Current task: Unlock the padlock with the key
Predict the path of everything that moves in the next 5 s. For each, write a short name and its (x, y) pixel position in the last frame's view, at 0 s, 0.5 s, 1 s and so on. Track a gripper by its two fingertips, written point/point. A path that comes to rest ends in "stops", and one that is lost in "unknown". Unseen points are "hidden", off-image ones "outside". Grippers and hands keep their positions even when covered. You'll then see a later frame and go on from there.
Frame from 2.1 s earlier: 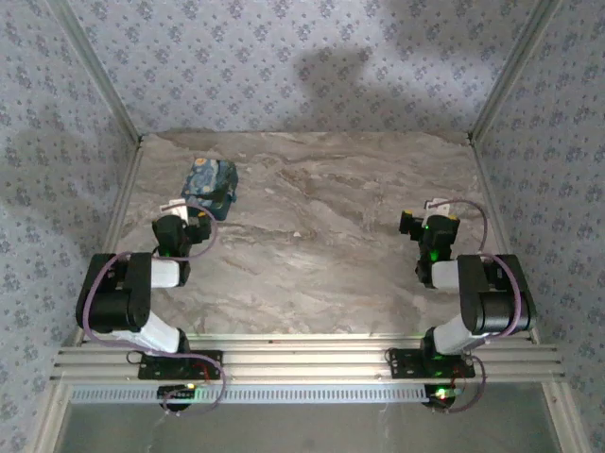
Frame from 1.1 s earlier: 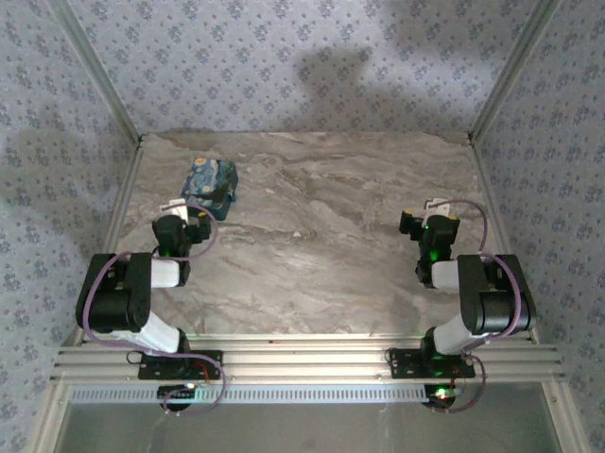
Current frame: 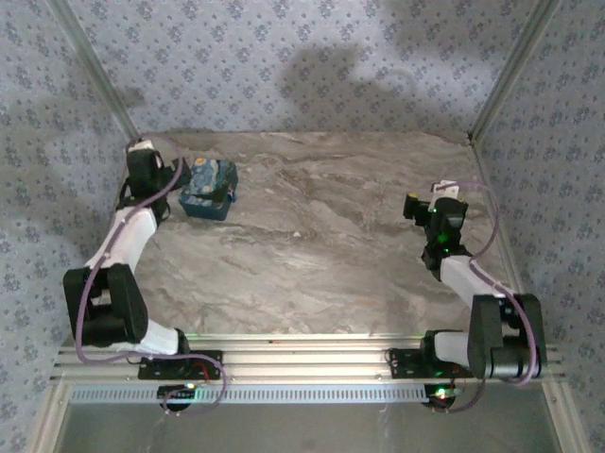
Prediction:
blue Starry Night tin box: (209, 189) (225, 189) (241, 190) (289, 200) (307, 207) (302, 208) (294, 211) (285, 214) (281, 211) (276, 209) (276, 209)
small blue padlock: (233, 196) (248, 198) (262, 199) (308, 214) (327, 222) (318, 225) (303, 231) (288, 237) (282, 235) (275, 232) (275, 232)
robot's left gripper: (147, 178)/(178, 165) (165, 185)/(184, 170) (199, 177)/(213, 167) (274, 183)/(292, 185) (244, 190)/(266, 193) (257, 253)/(274, 249) (267, 235)/(282, 228) (240, 225)/(253, 215) (246, 224)/(259, 214) (246, 218)/(259, 208) (236, 211)/(253, 203)
robot's right gripper: (415, 196)/(450, 201) (416, 186)/(449, 198) (399, 201)/(430, 213) (388, 216)/(420, 227) (354, 205)/(386, 211) (319, 173)/(343, 175) (312, 195)/(328, 197) (297, 219)/(317, 219) (292, 218)/(311, 222) (286, 211)/(306, 215) (333, 191)/(357, 198)

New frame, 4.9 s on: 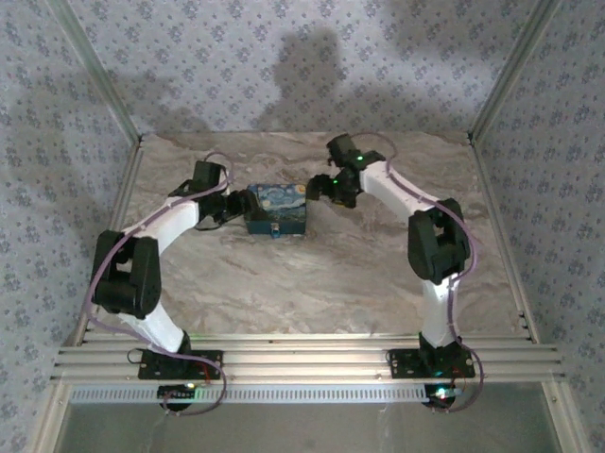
robot's left gripper: (238, 213)/(255, 205) (256, 223)/(275, 219) (255, 231)/(274, 227) (250, 238)/(270, 234) (244, 249)/(264, 244) (237, 282)/(256, 278) (265, 263)/(279, 262) (304, 273)/(318, 275) (310, 266)/(323, 269) (309, 268)/(316, 269) (303, 268)/(303, 268)
robot's right gripper: (312, 198)/(336, 204) (367, 198)/(386, 205) (369, 188)/(383, 193) (379, 201)/(379, 201) (353, 237)/(353, 237) (313, 271)/(324, 268) (330, 263)/(346, 264) (345, 273)/(358, 276) (351, 278)/(364, 282) (357, 279)/(370, 284) (356, 277)/(368, 281)

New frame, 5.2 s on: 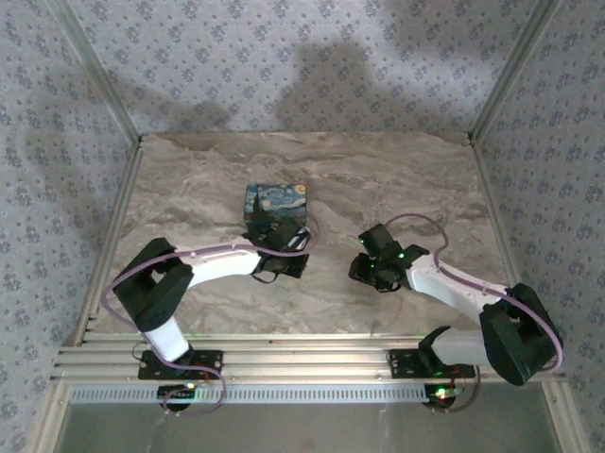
small silver key: hidden hidden (294, 239) (289, 242) (288, 242) (288, 243) (288, 243) (288, 243) (288, 244) (293, 246) (290, 252)
robot's left gripper: (298, 265)/(298, 265) (295, 248)/(295, 248) (285, 240)/(285, 240) (282, 243)/(282, 243) (281, 243)/(282, 243) (281, 244)/(281, 244) (281, 244)/(281, 244) (281, 245)/(281, 245) (281, 245)/(281, 245) (272, 243)/(288, 251) (259, 252)/(278, 259)
robot's right gripper: (355, 273)/(366, 277) (343, 246)/(351, 249) (309, 232)/(317, 232) (295, 234)/(301, 234) (290, 234)/(296, 234) (299, 230)/(306, 231) (287, 238)/(296, 238) (285, 238)/(292, 239) (287, 237)/(287, 237) (304, 241)/(304, 241) (317, 247)/(317, 247)

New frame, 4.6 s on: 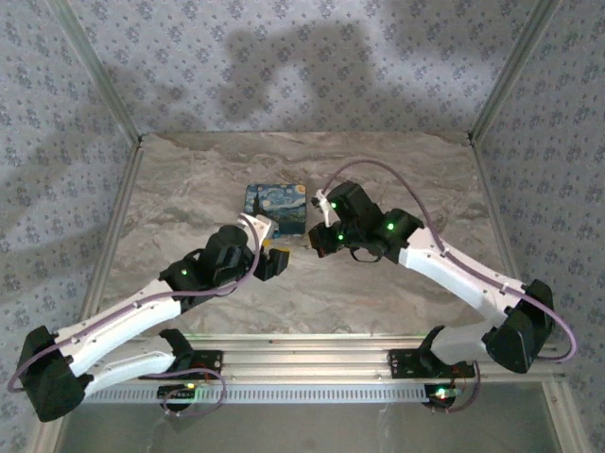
small silver key: (294, 246) (290, 253) (283, 256) (281, 249) (281, 245) (283, 244) (280, 243) (268, 252) (252, 266) (248, 272) (246, 275)
robot's left gripper: (269, 242)/(287, 251) (262, 255)/(280, 264) (272, 251)/(279, 260) (274, 245)/(276, 247) (276, 241)/(276, 242) (278, 240)/(278, 242) (274, 242)/(274, 242) (261, 254)/(261, 255) (245, 270)/(245, 270) (242, 278)/(242, 278) (242, 281)/(242, 281)
robot's right gripper: (312, 238)/(312, 238) (312, 250)/(312, 250) (283, 247)/(283, 247) (278, 237)/(278, 237) (278, 236)/(278, 236) (278, 229)/(278, 229) (271, 224)/(278, 220) (284, 231)/(297, 231) (268, 245)/(286, 244) (276, 237)/(294, 237) (271, 232)/(289, 233)

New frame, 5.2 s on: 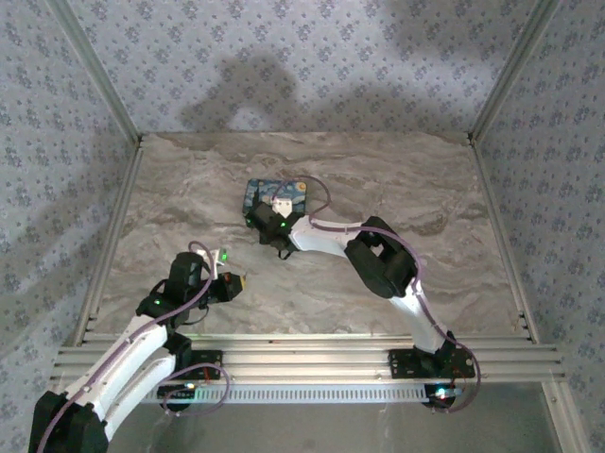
blue Starry Night tin box: (275, 205) (274, 204) (274, 204) (274, 199) (276, 197) (279, 202) (282, 212) (285, 223) (285, 225) stops
small silver key: (246, 277) (246, 277) (247, 277) (248, 277) (249, 277) (257, 273) (271, 266) (284, 258) (286, 255) stops
robot's left gripper: (242, 281)/(242, 281) (242, 281)/(242, 281) (243, 282)/(243, 282) (243, 283)/(244, 283) (244, 284)/(244, 284) (257, 282)/(257, 282) (279, 276)/(279, 276) (283, 261)/(283, 261) (281, 258)/(281, 258) stops
robot's right gripper: (270, 231)/(289, 232) (268, 230)/(286, 231) (269, 228)/(287, 229) (267, 222)/(284, 223) (276, 220)/(282, 221) (290, 235)/(296, 235) (294, 251)/(300, 252) (289, 248)/(295, 250) (288, 246)/(293, 248) stops

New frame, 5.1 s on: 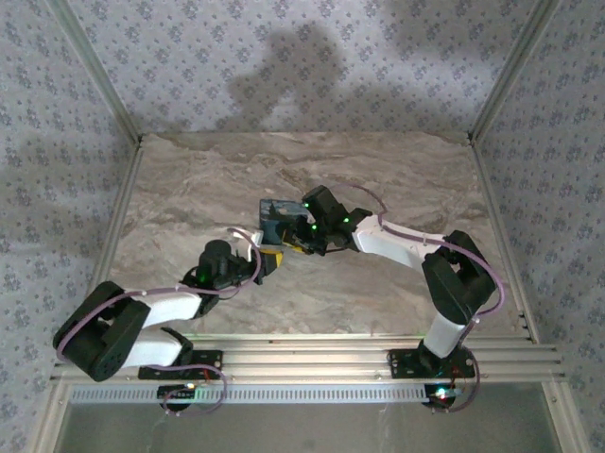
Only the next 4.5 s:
small silver key: (285, 251) (285, 251) (285, 252) (287, 252) (287, 253) (286, 252) (275, 253) (260, 253) (260, 250) (269, 245)
robot's left gripper: (280, 255)/(280, 255) (280, 255)/(280, 255) (280, 256)/(280, 256) (281, 255)/(281, 255) (284, 255)/(284, 255) (282, 254)/(282, 254) (274, 260)/(274, 260) (256, 257)/(256, 257) (254, 255)/(254, 255) (268, 241)/(268, 241)
robot's right gripper: (286, 242)/(291, 245) (286, 241)/(291, 244) (286, 242)/(291, 245) (287, 242)/(291, 245) (285, 243)/(290, 246) (283, 245)/(288, 248) (283, 242)/(296, 248) (290, 234)/(306, 241) (289, 222)/(304, 228) (277, 223)/(286, 226)

